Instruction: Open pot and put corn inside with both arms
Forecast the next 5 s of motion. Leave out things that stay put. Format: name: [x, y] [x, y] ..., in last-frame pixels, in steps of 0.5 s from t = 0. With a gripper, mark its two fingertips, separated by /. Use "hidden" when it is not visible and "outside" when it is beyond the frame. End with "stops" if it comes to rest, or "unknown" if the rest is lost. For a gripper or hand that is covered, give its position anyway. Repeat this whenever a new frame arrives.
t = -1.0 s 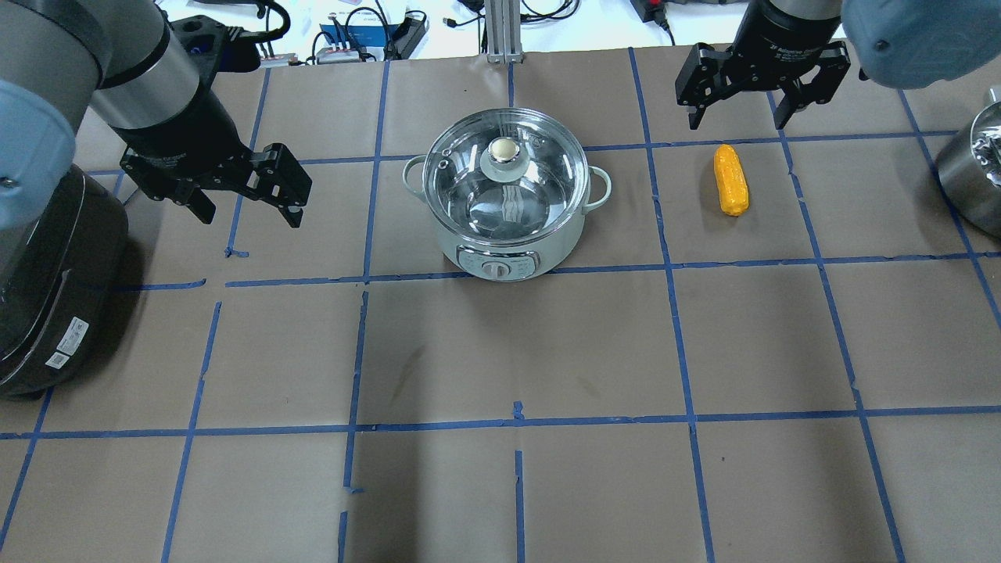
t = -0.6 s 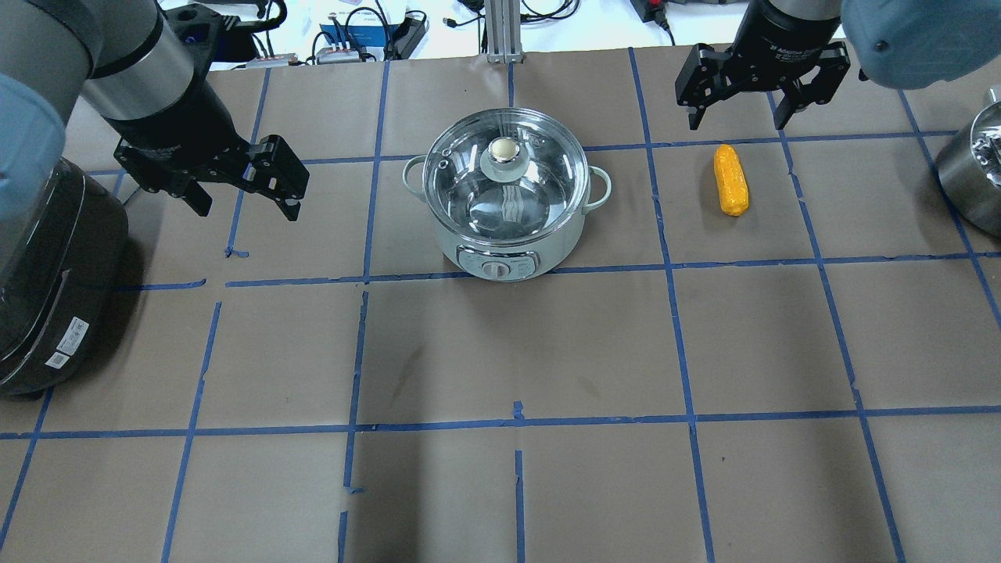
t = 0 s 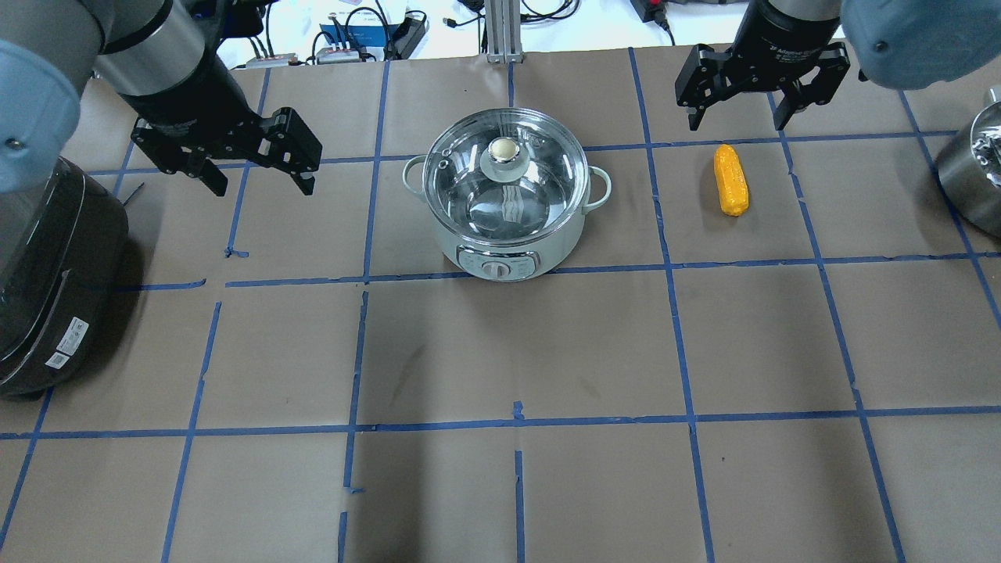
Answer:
glass pot lid: [507, 175] [507, 175] [507, 175] [507, 175] [507, 175] [507, 175] [509, 171] [453, 156] [356, 141] [255, 183] [273, 206]
yellow corn cob: [730, 180] [730, 180] [730, 180] [730, 180] [730, 180] [728, 180] [746, 149] [694, 136] [593, 144] [524, 183] [513, 194]
robot's left gripper: [232, 191]/[311, 191] [345, 130]/[418, 124] [455, 122]/[521, 112] [470, 140]/[531, 130] [472, 154]/[531, 145] [476, 166]/[531, 158] [489, 154]/[523, 149] [478, 136]/[513, 132] [320, 116]/[357, 116] [227, 161]/[259, 161] [252, 189]/[280, 189]
robot's right gripper: [695, 125]/[772, 125] [698, 110]/[775, 109] [728, 92]/[797, 91] [711, 125]/[767, 123] [696, 166]/[744, 163] [712, 167]/[734, 166] [730, 133]/[754, 132] [680, 100]/[706, 98] [568, 131]/[593, 128] [508, 169]/[531, 165] [497, 178]/[525, 173]

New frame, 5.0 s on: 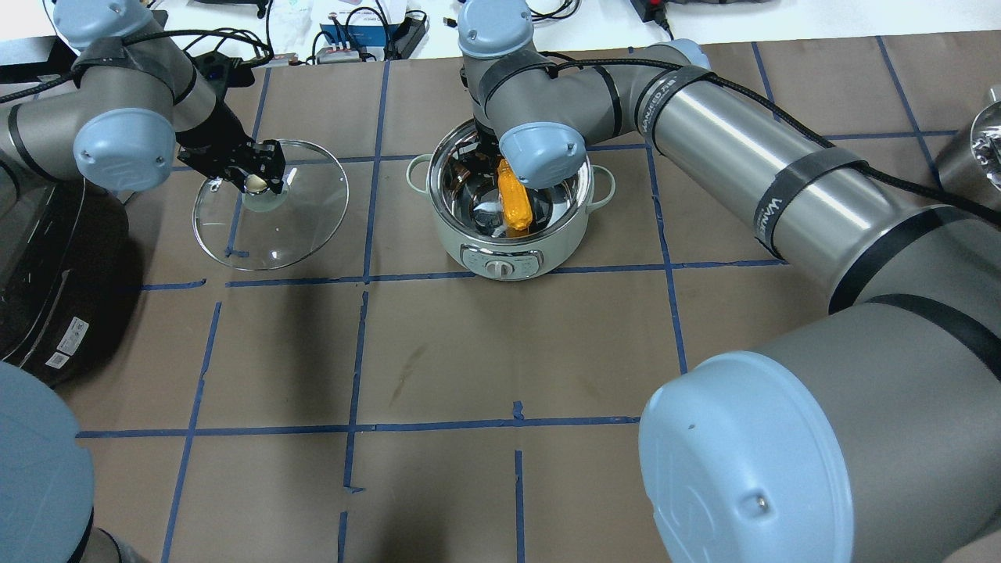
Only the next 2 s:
glass pot lid: [272, 205] [285, 219] [298, 233] stops
robot's left gripper: [250, 187]/[279, 187] [272, 212]/[299, 211] [261, 209]/[312, 206] [258, 184]/[319, 187] [219, 200]/[297, 208]
robot's right gripper: [499, 179]/[524, 174] [501, 157]/[558, 145] [602, 157]/[675, 147] [635, 178]/[715, 173] [638, 166]/[720, 168]

